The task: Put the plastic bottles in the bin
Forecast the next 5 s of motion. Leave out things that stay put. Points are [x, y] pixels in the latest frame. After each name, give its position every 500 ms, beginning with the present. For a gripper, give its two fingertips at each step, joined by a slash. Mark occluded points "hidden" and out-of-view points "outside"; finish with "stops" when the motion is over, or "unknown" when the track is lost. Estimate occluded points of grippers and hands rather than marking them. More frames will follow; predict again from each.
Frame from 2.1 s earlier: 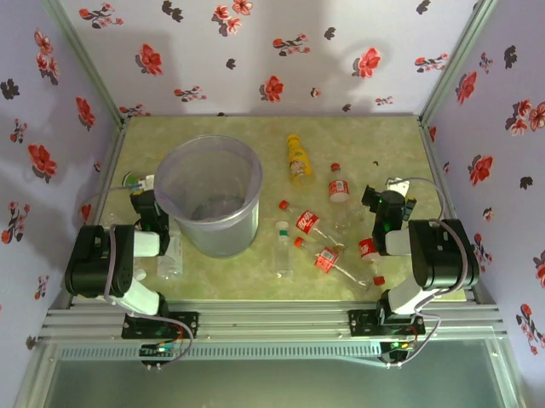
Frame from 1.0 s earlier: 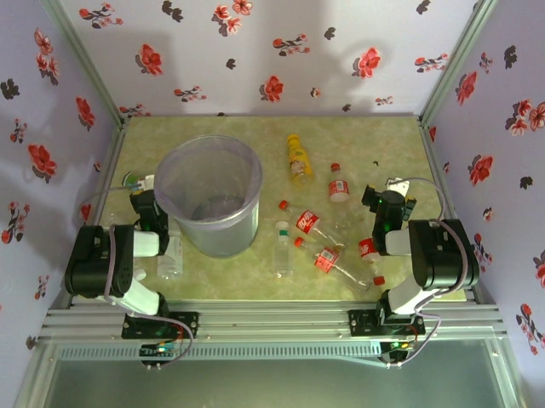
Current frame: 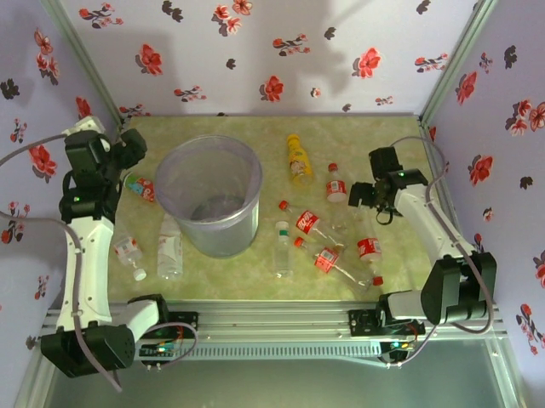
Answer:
translucent plastic bin: [209, 196] [209, 196] [214, 193] [222, 190] [230, 186] stops
clear cola bottle with red label: [366, 241] [366, 241] [367, 241] [372, 225] [377, 207] [342, 139] [303, 112] [287, 107] [267, 118] [242, 139] [242, 157]
robot's left gripper: [104, 151]/[131, 134] [153, 177]/[173, 165] [166, 174]/[178, 168] [177, 172]/[190, 166] [162, 156]/[189, 147] [241, 136]/[262, 142] [280, 136]/[300, 146] [284, 132]/[298, 137] [254, 118]/[268, 122] [232, 163]/[248, 167] [227, 178]/[243, 182]
robot's right gripper: [358, 200]/[389, 206] [354, 232]/[380, 238] [357, 236]/[378, 241] [360, 234]/[375, 238] [369, 200]/[384, 204] [343, 119]/[352, 126] [297, 99]/[302, 105] [285, 100]/[290, 107] [288, 99]/[298, 111] [334, 121]/[350, 134] [333, 135]/[351, 148]

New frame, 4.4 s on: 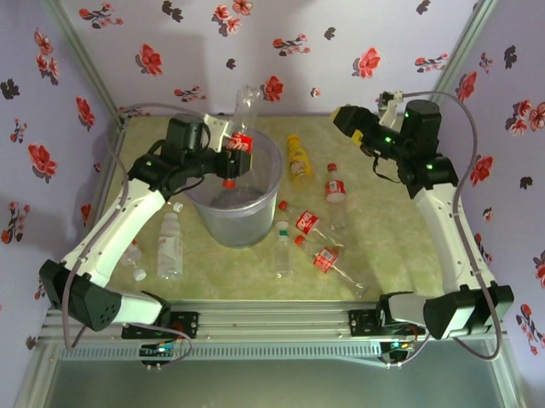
clear cola bottle with red label: [242, 135] [242, 153] [243, 171] [238, 181] stops
clear cola bottle with red label: [338, 199] [338, 199] [338, 199] [338, 199] [338, 198] [337, 197] [345, 185] [337, 152] [317, 131] [303, 131] [304, 127]
robot's left gripper: [234, 154]/[250, 158] [227, 177]/[243, 181] [226, 176]/[246, 182] [226, 176]/[248, 183] [224, 167]/[249, 175] [223, 150]/[248, 157] [236, 146]/[257, 152] [273, 146]/[290, 154] [294, 155]/[308, 161] [303, 153]/[314, 157] [306, 151]/[313, 152]
robot's right gripper: [332, 115]/[347, 128] [333, 135]/[350, 148] [334, 146]/[354, 158] [340, 161]/[362, 173] [330, 194]/[351, 198] [327, 193]/[347, 196] [338, 183]/[352, 185] [339, 143]/[351, 148] [315, 127]/[322, 132] [301, 128]/[307, 133] [298, 127]/[308, 134]

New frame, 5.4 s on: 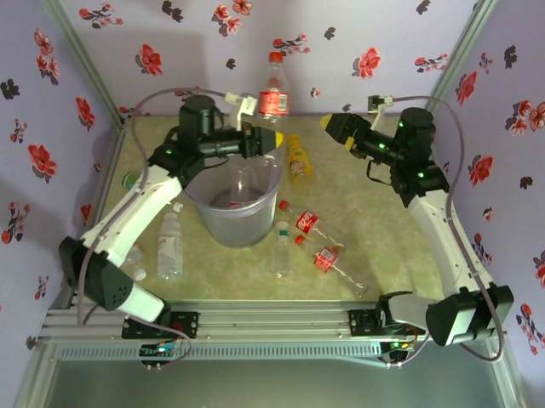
clear cola bottle with red label: [238, 182] [238, 182] [233, 184] [228, 185] stops
clear cola bottle with red label: [272, 112] [241, 141] [238, 167] [240, 183] [240, 189] stops
yellow bottle: [298, 160] [298, 160] [298, 160] [298, 160] [298, 160] [298, 160] [298, 160] [301, 158] [317, 148] [330, 138] [326, 128]
robot's left gripper: [275, 134]/[282, 136] [240, 161]/[249, 162] [234, 186]/[243, 187] [231, 186]/[248, 189] [230, 184]/[251, 188] [228, 166]/[251, 169] [219, 160]/[244, 161] [219, 160]/[244, 161] [222, 158]/[246, 158] [249, 155]/[271, 158] [289, 157]/[308, 162]
robot's right gripper: [322, 121]/[334, 129] [331, 135]/[346, 145] [330, 140]/[346, 149] [328, 144]/[346, 154] [326, 161]/[349, 171] [307, 150]/[330, 157] [284, 149]/[308, 153] [287, 158]/[308, 160] [294, 155]/[312, 157] [324, 132]/[338, 140] [324, 119]/[330, 127]

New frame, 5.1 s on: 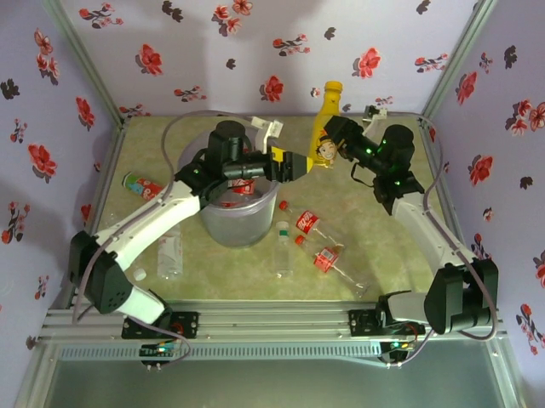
yellow bottle: [325, 127] [315, 126] [306, 124] [290, 119] [257, 139] [238, 171] [239, 179] [245, 184] [250, 198] stops
robot's left gripper: [295, 157]/[313, 161] [308, 150]/[324, 153] [309, 150]/[321, 151] [303, 145]/[314, 147] [241, 155]/[255, 158] [232, 196]/[247, 198] [232, 199]/[246, 202] [232, 195]/[254, 199] [233, 189]/[257, 195] [230, 172]/[256, 179] [225, 166]/[252, 172]
robot's right gripper: [321, 120]/[327, 128] [310, 122]/[314, 128] [305, 121]/[308, 127] [317, 115]/[326, 123] [335, 125]/[351, 133] [335, 133]/[355, 142] [334, 139]/[356, 149] [337, 150]/[361, 159] [329, 181]/[359, 184] [309, 215]/[333, 211] [291, 213]/[314, 208]

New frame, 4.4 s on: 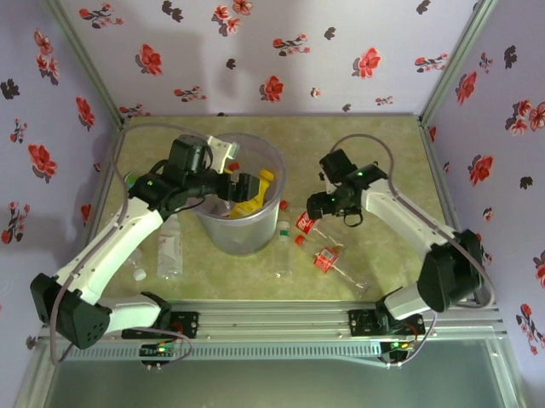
clear cola bottle with red label: [313, 226] [316, 225] [319, 224] [326, 220] [345, 200] [354, 172] [345, 147] [327, 133] [317, 128] [278, 114] [238, 135]
robot's left gripper: [232, 175]/[259, 182] [225, 166]/[252, 172] [226, 166]/[253, 171] [227, 166]/[253, 170] [230, 164]/[256, 168] [244, 153]/[266, 156] [292, 145]/[313, 156] [318, 148]/[339, 161] [321, 148]/[332, 154] [296, 128]/[307, 134] [234, 155]/[246, 160]
robot's right gripper: [314, 212]/[340, 208] [293, 213]/[317, 207] [293, 215]/[312, 210] [304, 209]/[320, 204] [326, 184]/[342, 183] [346, 143]/[362, 147] [344, 117]/[356, 123] [330, 102]/[336, 108] [327, 100]/[333, 108] [349, 93]/[360, 105] [346, 117]/[359, 130]

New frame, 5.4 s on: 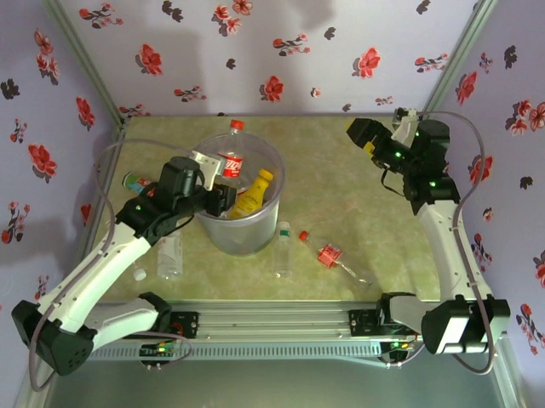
clear cola bottle with red label: [228, 170] [233, 186] stops
clear cola bottle with red label: [337, 260] [337, 260] [337, 260] [337, 260] [337, 260] [337, 260] [339, 264] [340, 266] [343, 250] [349, 202] [338, 163]
robot's left gripper: [221, 185]/[233, 189] [215, 185]/[240, 193] [226, 171]/[244, 176] [227, 181]/[236, 183] [230, 178]/[239, 179] [220, 173]/[247, 178] [215, 156]/[243, 162] [215, 154]/[243, 159] [218, 151]/[246, 156] [239, 151]/[263, 159] [297, 156]/[318, 170]
robot's right gripper: [347, 124]/[362, 138] [348, 129]/[363, 143] [348, 133]/[364, 146] [349, 151]/[370, 165] [315, 211]/[343, 215] [305, 246]/[336, 242] [311, 254]/[338, 250] [319, 252]/[338, 249] [325, 238]/[342, 240] [340, 177]/[356, 184] [338, 131]/[346, 140]

